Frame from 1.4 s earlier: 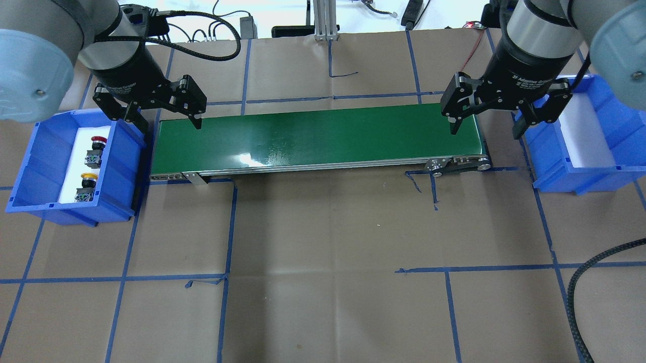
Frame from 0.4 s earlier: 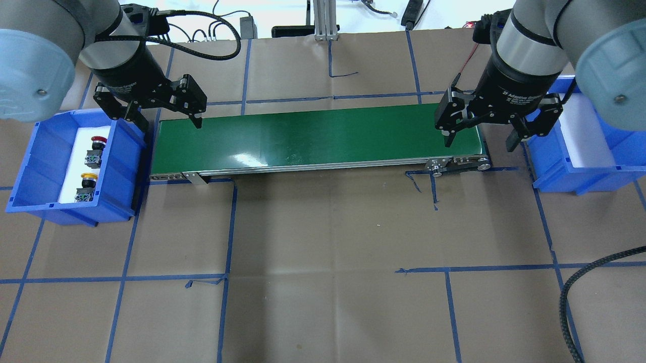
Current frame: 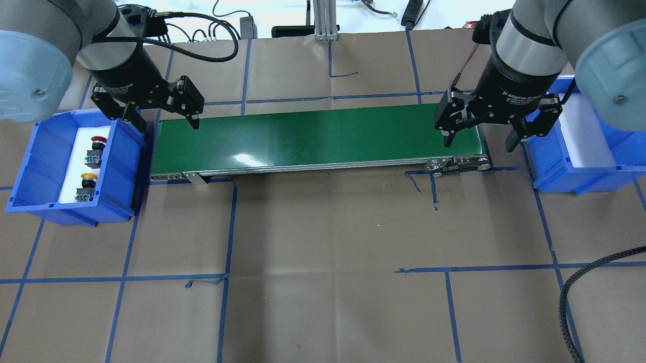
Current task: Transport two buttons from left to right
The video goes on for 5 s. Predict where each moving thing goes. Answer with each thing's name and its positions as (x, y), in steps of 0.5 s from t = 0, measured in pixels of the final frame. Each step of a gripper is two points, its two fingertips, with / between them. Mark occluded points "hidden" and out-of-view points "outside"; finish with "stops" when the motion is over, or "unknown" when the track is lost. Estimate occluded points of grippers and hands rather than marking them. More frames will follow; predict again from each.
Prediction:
yellow-capped push button: (87, 187) (87, 187) (87, 187) (87, 187) (87, 187) (87, 187) (87, 187) (87, 187) (86, 187) (84, 186) (52, 162)
robot's left gripper: (149, 128)/(197, 124) (126, 124)/(173, 120) (60, 132)/(105, 127) (19, 146)/(60, 143) (29, 151)/(67, 149) (52, 166)/(88, 165) (63, 184)/(98, 182) (71, 193)/(105, 190) (73, 196)/(104, 194) (79, 193)/(94, 192) (52, 174)/(68, 173)

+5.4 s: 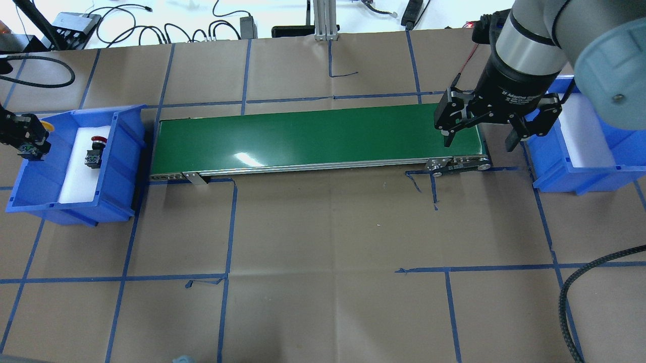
yellow-capped push button: (37, 142) (68, 125) (118, 124) (167, 123) (184, 132) (193, 142) (204, 141) (213, 140) (222, 139) (231, 138) (239, 138)
robot's left gripper: (33, 152)/(50, 152) (79, 126)/(96, 127) (142, 123)/(158, 124) (173, 129)/(188, 131) (179, 139)/(195, 140) (183, 144)/(199, 145) (160, 122)/(197, 123) (124, 91)/(167, 91) (92, 92)/(134, 91) (46, 105)/(85, 104) (27, 118)/(64, 117)

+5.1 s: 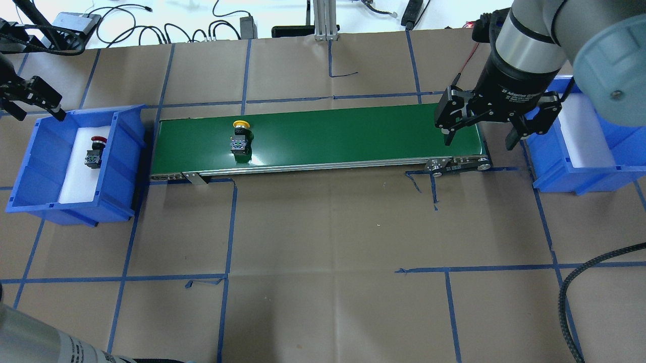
yellow-capped push button: (240, 138) (248, 137) (260, 136) (267, 136) (279, 135) (287, 134) (295, 133) (304, 133) (309, 133) (320, 132) (330, 131)
red-capped push button: (96, 152) (96, 152) (96, 152) (96, 152) (96, 152) (93, 150) (75, 136) (54, 119) (58, 109) (124, 104) (163, 114)
robot's left gripper: (28, 119)/(64, 119) (46, 126)/(79, 124) (68, 142)/(100, 141) (78, 151)/(109, 152) (83, 154)/(112, 154) (91, 154)/(107, 154) (77, 143)/(92, 143) (49, 124)/(65, 124) (62, 108)/(79, 108) (116, 103)/(134, 102) (155, 111)/(173, 110)
robot's right gripper: (449, 141)/(506, 145) (449, 141)/(505, 146) (449, 142)/(505, 146) (449, 143)/(504, 147) (448, 143)/(504, 147) (449, 143)/(505, 147) (449, 143)/(505, 147) (448, 142)/(504, 146) (448, 142)/(504, 146) (446, 139)/(500, 143) (434, 116)/(483, 119)

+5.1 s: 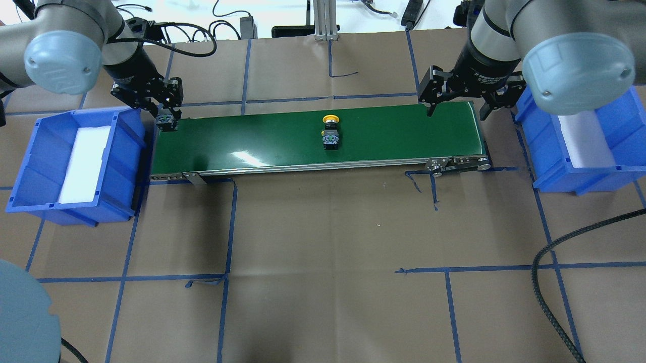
yellow-capped push button: (331, 131) (338, 131) (346, 131) (356, 130) (364, 129) (372, 129) (380, 129) (388, 128) (397, 128) (403, 128) (410, 128)
red-capped push button: (167, 116) (177, 127) (182, 136) (188, 139) (196, 139) (204, 139) (212, 138) (220, 138) (228, 137) (234, 136) (241, 136)
robot's left gripper: (158, 114)/(176, 112) (172, 129)/(188, 128) (176, 137)/(191, 136) (176, 138)/(193, 137) (155, 122)/(191, 120) (138, 105)/(179, 102) (140, 112)/(188, 111) (138, 135)/(187, 133) (136, 130)/(186, 129) (141, 127)/(191, 125) (147, 126)/(195, 124)
robot's right gripper: (432, 112)/(481, 116) (417, 95)/(460, 99) (399, 82)/(439, 87) (396, 85)/(434, 90) (393, 95)/(430, 100) (380, 105)/(417, 109) (374, 110)/(411, 114) (377, 116)/(413, 118) (383, 119)/(419, 119) (389, 124)/(422, 124) (393, 130)/(419, 131)

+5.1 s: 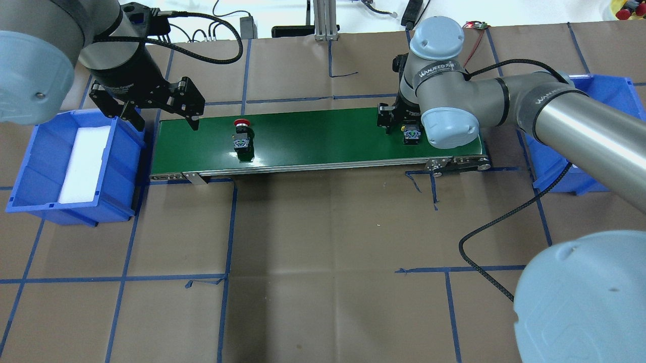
yellow-capped push button: (411, 128) (418, 116) (459, 96) (594, 67) (615, 100) (600, 123) (585, 145) (583, 153) stops
red-capped push button: (242, 136) (255, 136) (260, 135) (272, 134) (281, 134) (288, 133) (299, 132) (307, 132) (315, 131) (323, 131) (332, 130)
robot's right gripper: (395, 131)/(418, 131) (411, 118)/(427, 118) (494, 83)/(513, 83) (582, 67)/(601, 64) (605, 104)/(622, 100) (586, 137)/(602, 132) (577, 152)/(592, 147) (577, 161)/(591, 156) (576, 163)/(602, 155) (587, 140)/(619, 131) (579, 84)/(625, 76)

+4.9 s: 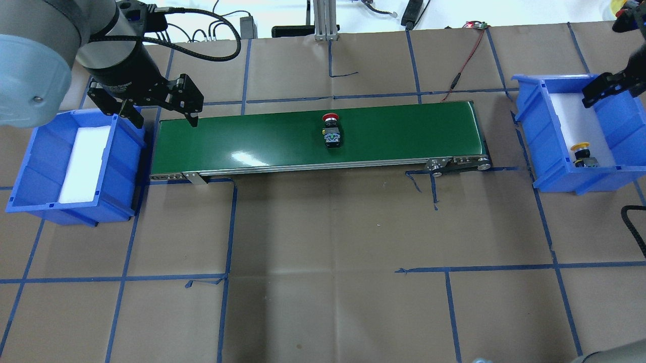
red-capped push button: (331, 130) (341, 129) (353, 129) (363, 128) (372, 127) (381, 127) (393, 126) (404, 125) (451, 109) (497, 93) (538, 79)
robot's right gripper: (584, 89)/(630, 80) (520, 72)/(568, 72) (454, 72)/(503, 73) (428, 91)/(474, 91) (412, 100)/(454, 103) (403, 111)/(442, 115) (389, 112)/(425, 115) (387, 121)/(421, 125) (397, 133)/(415, 135) (424, 114)/(441, 116) (543, 81)/(563, 81)

